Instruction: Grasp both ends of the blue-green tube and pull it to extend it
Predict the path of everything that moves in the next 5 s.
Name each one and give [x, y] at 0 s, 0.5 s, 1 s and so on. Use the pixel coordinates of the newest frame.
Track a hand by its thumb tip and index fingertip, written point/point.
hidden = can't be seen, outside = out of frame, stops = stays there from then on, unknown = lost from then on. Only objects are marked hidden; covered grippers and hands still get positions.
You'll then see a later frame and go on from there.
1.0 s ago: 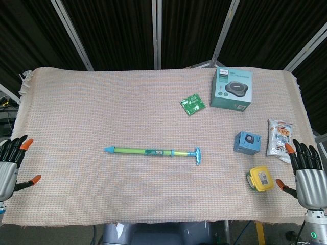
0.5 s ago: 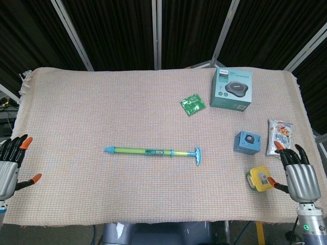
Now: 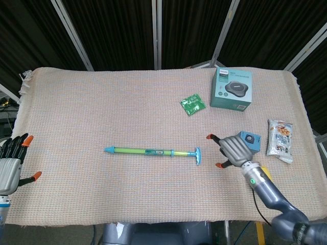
blue-green tube: [153, 153] [153, 153] [153, 153] [153, 153] [152, 158] [153, 159] [153, 159] [153, 159] [154, 158] [155, 154] [154, 149]
left hand: [41, 173]/[33, 136] [41, 171]/[33, 136] [41, 171]/[34, 135] [41, 171]/[34, 135] [46, 168]/[39, 133] [83, 166]/[86, 145] [109, 169]/[113, 153] [120, 170]/[124, 156] [123, 166]/[126, 157] [118, 161]/[120, 153] [105, 156]/[106, 148]
right hand: [216, 164]/[207, 138] [189, 160]/[183, 144] [188, 159]/[184, 147] [187, 160]/[183, 151] [186, 160]/[184, 154] [187, 159]/[186, 153] [187, 159]/[186, 153] [187, 158]/[186, 152] [188, 157]/[186, 152] [191, 155]/[190, 150] [200, 149]/[200, 144]

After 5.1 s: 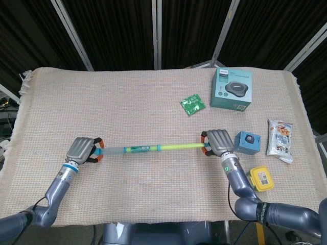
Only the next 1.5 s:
left hand: [102, 155]/[103, 148] [91, 152]/[92, 144] [86, 151]/[86, 143] [84, 157]/[87, 128]
right hand: [202, 148]/[203, 142] [209, 143]/[209, 138] [213, 143]/[213, 138] [213, 151]/[210, 117]

